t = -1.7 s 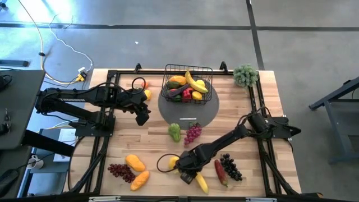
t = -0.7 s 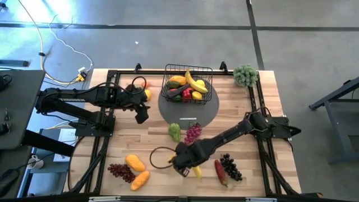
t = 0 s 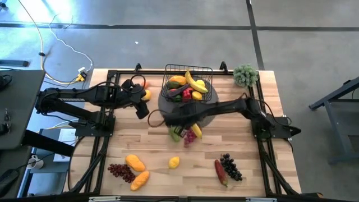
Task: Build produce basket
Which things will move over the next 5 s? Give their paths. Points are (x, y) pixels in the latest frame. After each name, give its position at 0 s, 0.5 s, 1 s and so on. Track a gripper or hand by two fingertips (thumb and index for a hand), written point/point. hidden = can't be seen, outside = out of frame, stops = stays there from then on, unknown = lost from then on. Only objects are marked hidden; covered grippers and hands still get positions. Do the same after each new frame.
yellow banana: (190, 122) (189, 100) (189, 78) (189, 61) (191, 66) (192, 75) (197, 78) (200, 79) (203, 80) (205, 79) (204, 84)
robot's left gripper: (146, 94)/(149, 99) (144, 90)/(148, 95) (143, 86)/(146, 91) (142, 85)/(146, 90) (141, 83)/(145, 88) stops
robot's right gripper: (186, 121)/(188, 118) (189, 95)/(191, 92) (187, 70)/(190, 67) (188, 57)/(190, 54) (189, 65)/(191, 63) (189, 74)/(190, 73) (194, 76)/(196, 75) (199, 78)/(202, 77) (201, 78)/(204, 76) (204, 77)/(208, 75) (204, 79)/(209, 76)

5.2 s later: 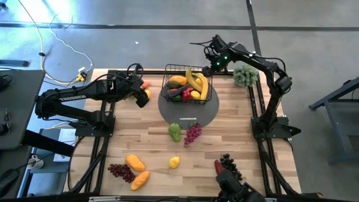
robot's left gripper: (141, 83)/(145, 88) (133, 93)/(137, 97) (134, 110)/(137, 114) (130, 128)/(132, 134) (125, 137)/(126, 147) (127, 152)/(124, 163) (137, 160)/(132, 171) (140, 162)/(135, 172) (141, 160)/(135, 170) (140, 159)/(137, 165) (148, 143)/(146, 149)
robot's right gripper: (204, 77)/(209, 74) (199, 75)/(204, 72) (194, 84)/(198, 80) (190, 98)/(195, 93) (189, 111)/(194, 105) (191, 116)/(196, 110) (191, 119)/(197, 112) (191, 118)/(197, 112) (191, 118)/(197, 112) (192, 117)/(197, 110) (192, 107)/(198, 101)

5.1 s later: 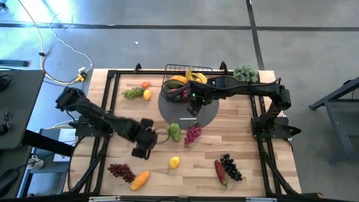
orange mango: hidden (157, 99) (165, 77) (171, 68) (176, 72) (176, 74) (177, 76) stops
human hand: outside outside outside (141, 200)/(138, 196) (149, 191)/(146, 185) (151, 190)/(147, 183) (151, 190)/(146, 181) outside outside outside outside
robot's left gripper: (150, 137)/(149, 143) (158, 105)/(159, 111) (169, 74)/(171, 80) (175, 63)/(177, 69) (179, 69)/(181, 74) (180, 70)/(183, 77) (180, 62)/(184, 71) (173, 57)/(178, 67) (157, 67)/(162, 77) (149, 79)/(152, 90) (139, 81)/(143, 91)
robot's right gripper: (192, 104)/(198, 98) (193, 86)/(199, 80) (197, 76)/(203, 71) (196, 75)/(203, 70) (196, 75)/(203, 70) (198, 76)/(204, 71) (198, 76)/(205, 72) (195, 83)/(201, 78) (192, 91)/(198, 86) (189, 97)/(196, 93) (178, 115)/(187, 111)

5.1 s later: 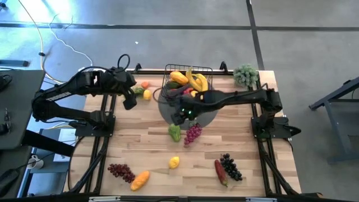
green bell pepper: (174, 132) (174, 132) (174, 132) (174, 130) (172, 126) (169, 115) (166, 94) (169, 80) (171, 80) (172, 82) (173, 84)
robot's right gripper: (177, 119)/(185, 115) (172, 131)/(180, 126) (172, 136)/(181, 132) (171, 138)/(179, 135) (174, 135)/(177, 133) (170, 122)/(173, 120) (167, 99)/(170, 97) (171, 85)/(173, 83) (174, 86)/(177, 84) (174, 86)/(179, 81) (177, 79)/(182, 74)

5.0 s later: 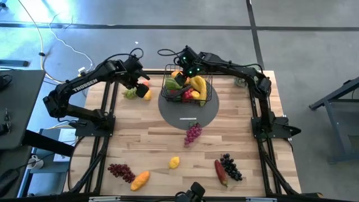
yellow lemon: (147, 95) (147, 95) (147, 95) (147, 95) (148, 93) (149, 90) (155, 81) (164, 71) (174, 75) (185, 82) (194, 88)
robot's left gripper: (137, 85)/(144, 91) (139, 92)/(148, 94) (141, 93)/(149, 93) (144, 96)/(152, 96) (145, 96)/(151, 97) (148, 94)/(153, 95) (153, 82)/(157, 84) (163, 70)/(167, 73) (179, 74)/(181, 78) (189, 79)/(191, 83) (193, 87)/(195, 92)
robot's right gripper: (177, 79)/(182, 74) (178, 79)/(183, 74) (178, 79)/(183, 74) (178, 79)/(183, 74) (180, 79)/(185, 74) (185, 76)/(191, 72) (187, 69)/(194, 66) (191, 63)/(199, 61) (196, 60)/(203, 57) (199, 58)/(207, 54) (200, 59)/(208, 55)

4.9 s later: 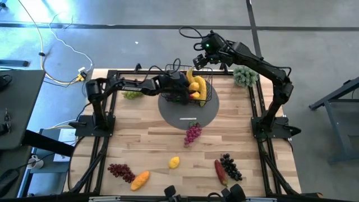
robot's left gripper: (193, 86)/(195, 91) (193, 88)/(195, 95) (187, 80)/(190, 87) (168, 86)/(171, 94) (156, 97)/(157, 106) (154, 104)/(155, 114) (151, 104)/(152, 114) stops
robot's right gripper: (200, 58)/(207, 54) (200, 59)/(208, 55) (199, 63)/(206, 58) (191, 79)/(197, 73) (195, 103)/(201, 97) (202, 121)/(209, 114) (211, 132)/(219, 127) (220, 151)/(228, 146) (222, 161)/(230, 157) (224, 164)/(232, 160) (228, 163)/(229, 162)

